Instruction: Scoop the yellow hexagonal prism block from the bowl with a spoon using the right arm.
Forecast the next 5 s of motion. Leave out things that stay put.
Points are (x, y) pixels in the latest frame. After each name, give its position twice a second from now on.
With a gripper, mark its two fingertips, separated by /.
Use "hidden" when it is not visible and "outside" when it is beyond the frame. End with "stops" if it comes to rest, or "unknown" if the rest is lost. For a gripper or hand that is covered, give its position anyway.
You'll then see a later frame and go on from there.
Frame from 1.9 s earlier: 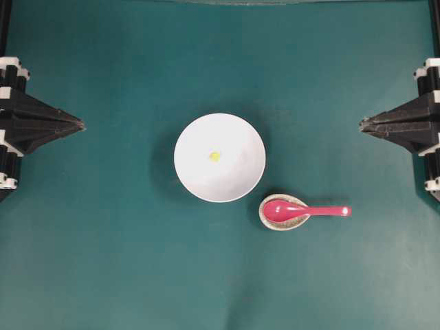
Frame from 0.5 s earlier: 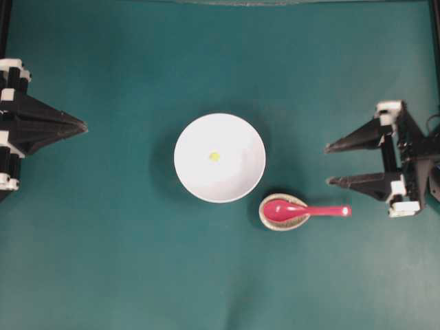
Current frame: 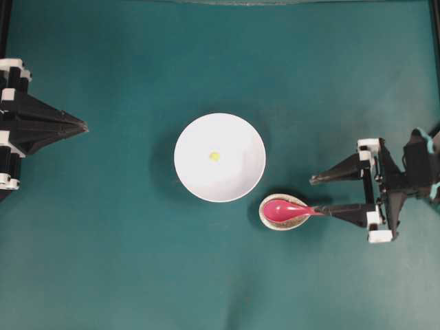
pink-red soup spoon: (305, 210) (305, 210) (305, 210) (305, 210) (305, 210) (305, 211) (305, 212) (297, 201) (288, 186) (278, 171) (263, 159)
robot's right gripper: (322, 216)/(317, 172) (322, 229)/(318, 187) (320, 231)/(317, 190) (321, 228)/(318, 191) (322, 228)/(319, 192) (321, 225)/(318, 195) (320, 223)/(318, 199) (322, 216)/(320, 192) (317, 198)/(317, 174) (300, 183)/(302, 160) (289, 170)/(291, 148)

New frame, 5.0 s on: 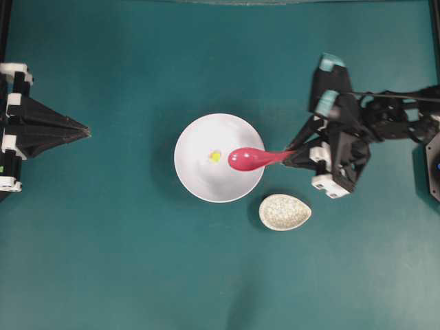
pink-red soup spoon: (262, 158) (258, 158) (252, 156) (247, 154) (242, 152) (237, 149) (245, 160) (276, 195) (304, 209) (309, 206) (309, 202)
robot's right gripper: (288, 170)/(291, 148) (274, 171)/(280, 152) (272, 165)/(280, 147) (266, 165)/(275, 148) (260, 164)/(268, 148) (258, 163)/(266, 148) (247, 156)/(254, 140) (295, 193)/(299, 172) (322, 220)/(327, 203) (324, 215)/(330, 197) (321, 219)/(328, 185)

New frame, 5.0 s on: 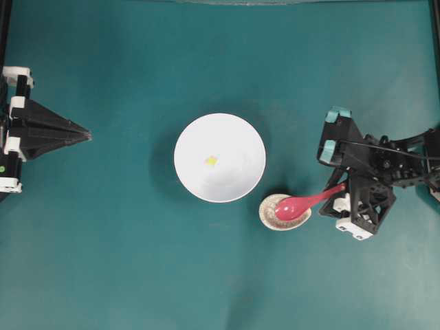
pink-red soup spoon: (309, 202) (308, 206) (308, 211) (308, 212) (308, 212) (308, 212) (308, 212) (308, 212) (309, 212) (311, 209) (313, 207)
robot's right gripper: (321, 219)/(328, 185) (336, 211)/(340, 174) (328, 200)/(327, 158) (315, 227)/(301, 184) (323, 231)/(309, 192) (317, 230)/(310, 192) (320, 232)/(316, 194) (321, 232)/(317, 195) (321, 230)/(318, 196) (319, 226)/(316, 201) (325, 220)/(322, 194)

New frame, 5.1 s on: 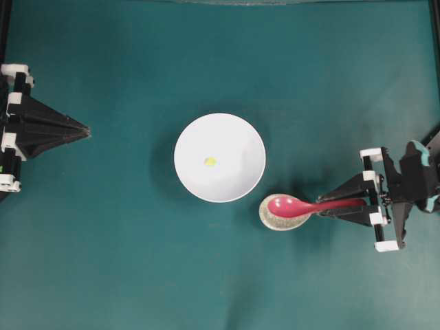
pink-red soup spoon: (314, 206) (316, 206) (317, 209) (314, 211) (309, 215) (306, 212) stops
robot's right gripper: (327, 219)/(323, 193) (327, 218)/(324, 193) (328, 221)/(324, 193) (329, 224)/(324, 191) (329, 226)/(324, 186) (330, 219)/(325, 179) (338, 225)/(332, 186) (332, 228)/(328, 191) (330, 228)/(326, 191) stops

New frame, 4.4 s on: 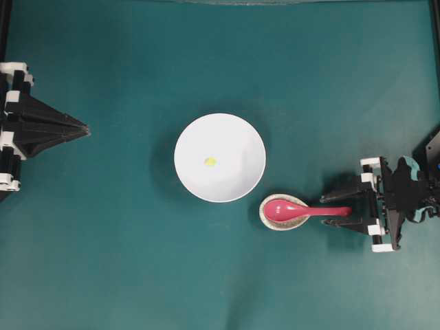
pink-red soup spoon: (306, 211) (306, 211) (306, 211) (306, 211) (306, 211) (306, 211) (306, 211) (293, 194) (277, 173) (261, 157) (247, 162)
robot's right gripper: (331, 229)/(326, 191) (330, 226)/(326, 189) (328, 226)/(325, 191) (327, 226)/(324, 192) (327, 226)/(324, 191) (327, 225)/(324, 193) (326, 220)/(324, 197) (324, 208)/(322, 184) (301, 182)/(302, 159) (285, 164)/(287, 141) (271, 172)/(273, 149)

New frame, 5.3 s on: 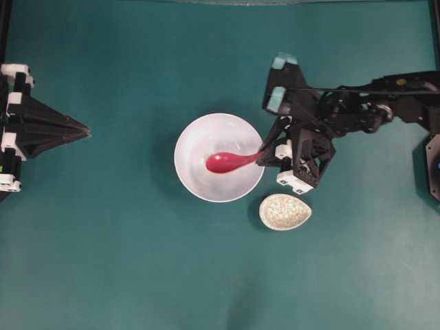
pink-red soup spoon: (239, 160) (242, 161) (244, 162) (238, 160) (229, 154) (225, 151) (221, 148) (223, 147) (230, 147) (245, 153) (250, 160)
yellow hexagonal block: hidden hidden (210, 161) (207, 158) (197, 152) (193, 148) (190, 144) (213, 158) (218, 162) (212, 158) (213, 157)
robot's right gripper: (265, 170)/(268, 149) (266, 171)/(271, 151) (265, 172)/(270, 152) (259, 172)/(265, 152) (244, 163)/(250, 143) (236, 158)/(243, 138) (237, 156)/(243, 136) (243, 156)/(250, 136) (247, 156)/(253, 135) (271, 165)/(278, 145) (270, 170)/(278, 151)

